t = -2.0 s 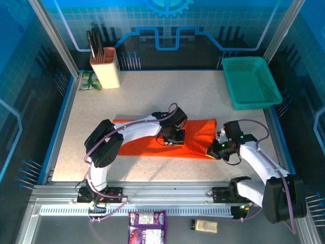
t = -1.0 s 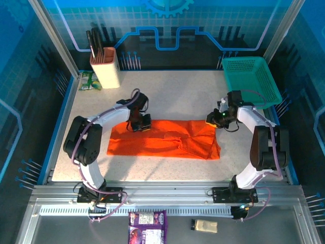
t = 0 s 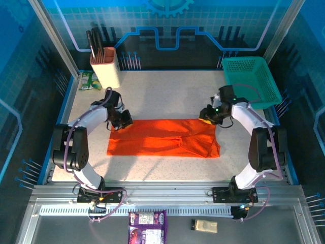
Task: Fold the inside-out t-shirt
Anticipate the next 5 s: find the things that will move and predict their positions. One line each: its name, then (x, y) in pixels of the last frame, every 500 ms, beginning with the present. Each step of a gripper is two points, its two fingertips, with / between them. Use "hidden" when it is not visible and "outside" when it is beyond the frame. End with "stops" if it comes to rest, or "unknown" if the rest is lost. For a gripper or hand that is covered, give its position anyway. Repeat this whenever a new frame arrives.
orange t-shirt: (165, 138) (164, 138) (167, 128) (169, 128) (169, 128) (169, 125) (176, 124) stops
robot's left gripper: (131, 125)/(131, 125) (125, 133)/(125, 133) (131, 139)/(131, 139) (141, 148)/(144, 147) (140, 150)/(140, 150) (151, 158)/(151, 158) (174, 163)/(176, 163) (171, 154)/(173, 154) (160, 162)/(161, 162) stops
robot's right gripper: (200, 118)/(204, 121) (190, 130)/(195, 133) (186, 104)/(190, 108) (180, 91)/(183, 94) (178, 107)/(182, 110) (175, 100)/(178, 103) (171, 96)/(175, 99) (173, 92)/(177, 95) (171, 125)/(175, 127) (172, 157)/(176, 159) (172, 156)/(177, 158)

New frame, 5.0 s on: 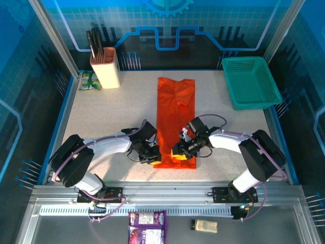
robot's left gripper: (159, 162)/(160, 162) (157, 166)/(158, 166) (156, 167)/(157, 167) (157, 157)/(159, 156) (154, 156)/(157, 155) (153, 157)/(156, 156) (153, 157)/(156, 156) (149, 166)/(154, 165) (151, 167)/(155, 167) stops
robot's right gripper: (172, 156)/(176, 158) (171, 125)/(175, 127) (172, 124)/(175, 127) (183, 139)/(188, 141) (193, 165)/(199, 167) (192, 166)/(197, 168) (192, 167)/(194, 168) stops

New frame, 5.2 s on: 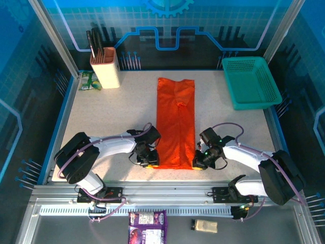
orange t-shirt: (175, 125) (175, 126) (178, 138) (176, 136) (174, 125) (175, 117) (175, 113) (174, 112) (173, 111) (172, 112) (170, 122)
robot's left gripper: (153, 166)/(157, 166) (155, 167)/(155, 167) (155, 178)/(155, 178) (155, 166)/(156, 166) (153, 128)/(153, 128) (160, 98)/(161, 98) (161, 89)/(161, 89) (159, 83)/(165, 84) (167, 86)/(170, 87) (158, 96)/(160, 96) (144, 122)/(148, 121)
robot's right gripper: (193, 167)/(194, 167) (194, 168)/(194, 168) (197, 182)/(197, 182) (195, 168)/(195, 168) (194, 134)/(195, 134) (195, 107)/(195, 107) (193, 96)/(194, 96) (192, 90)/(198, 92) (176, 110)/(181, 112) (184, 126)/(189, 128) (176, 127)/(181, 128)

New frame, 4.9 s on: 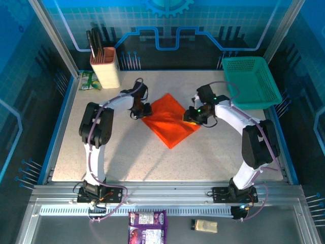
orange t-shirt: (170, 120) (168, 128) (172, 132) (177, 135) stops
robot's left gripper: (147, 116)/(150, 115) (144, 131)/(148, 129) (150, 127)/(154, 126) (154, 142)/(156, 141) (151, 146)/(152, 146) (158, 141)/(159, 141) (153, 152)/(154, 152) (160, 132)/(160, 132) (157, 129)/(158, 129) (176, 141)/(176, 141) (173, 152)/(173, 152)
robot's right gripper: (184, 121)/(189, 123) (170, 145)/(175, 146) (187, 153)/(192, 153) (182, 147)/(187, 147) (187, 152)/(192, 152) (183, 145)/(188, 146) (189, 149)/(193, 150) (191, 135)/(196, 136) (191, 132)/(195, 133) (175, 117)/(178, 118) (175, 120)/(179, 121)

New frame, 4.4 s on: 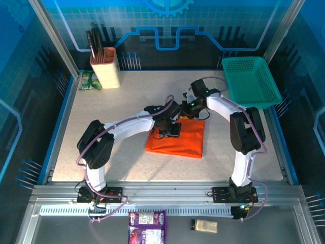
orange t-shirt: (176, 137) (176, 137) (176, 136) (176, 136) (176, 136) (176, 136) (181, 134) (189, 132) (187, 132) (186, 132) (185, 133)
robot's left gripper: (176, 136)/(176, 136) (173, 152)/(173, 152) (176, 145)/(176, 145) (177, 133)/(177, 133) (174, 134)/(174, 134) (174, 134)/(174, 134) (165, 125)/(166, 125) (161, 130)/(161, 130) (160, 134)/(160, 134) (162, 136)/(162, 136) (165, 136)/(165, 136)
robot's right gripper: (176, 116)/(180, 117) (176, 120)/(179, 121) (176, 116)/(180, 118) (198, 116)/(203, 118) (201, 134)/(206, 136) (200, 137)/(202, 138) (207, 135)/(207, 135) (213, 128)/(214, 128) (211, 126)/(211, 126) (209, 127)/(209, 127) (201, 126)/(202, 126)

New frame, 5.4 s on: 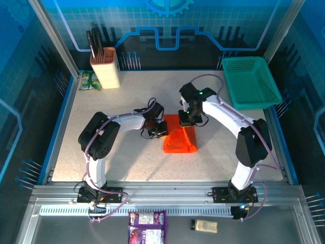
orange t-shirt: (180, 134) (178, 134) (175, 134) (171, 134) (171, 134) (171, 135) (170, 136) (169, 138) (169, 138) (173, 142) (174, 143)
robot's left gripper: (166, 136)/(166, 136) (159, 137)/(159, 137) (159, 136)/(159, 136) (159, 136)/(159, 136) (152, 128)/(152, 128) (165, 145)/(165, 145) (150, 136)/(150, 136) (165, 138)/(165, 138) (173, 137)/(173, 137) (169, 136)/(169, 136) (175, 145)/(175, 145)
robot's right gripper: (183, 126)/(184, 126) (168, 133)/(168, 133) (164, 131)/(164, 131) (160, 131)/(161, 131) (157, 124)/(161, 126) (159, 114)/(162, 117) (177, 125)/(181, 127) (168, 122)/(172, 124) (169, 126)/(173, 127) (177, 135)/(181, 137) (169, 130)/(172, 131)

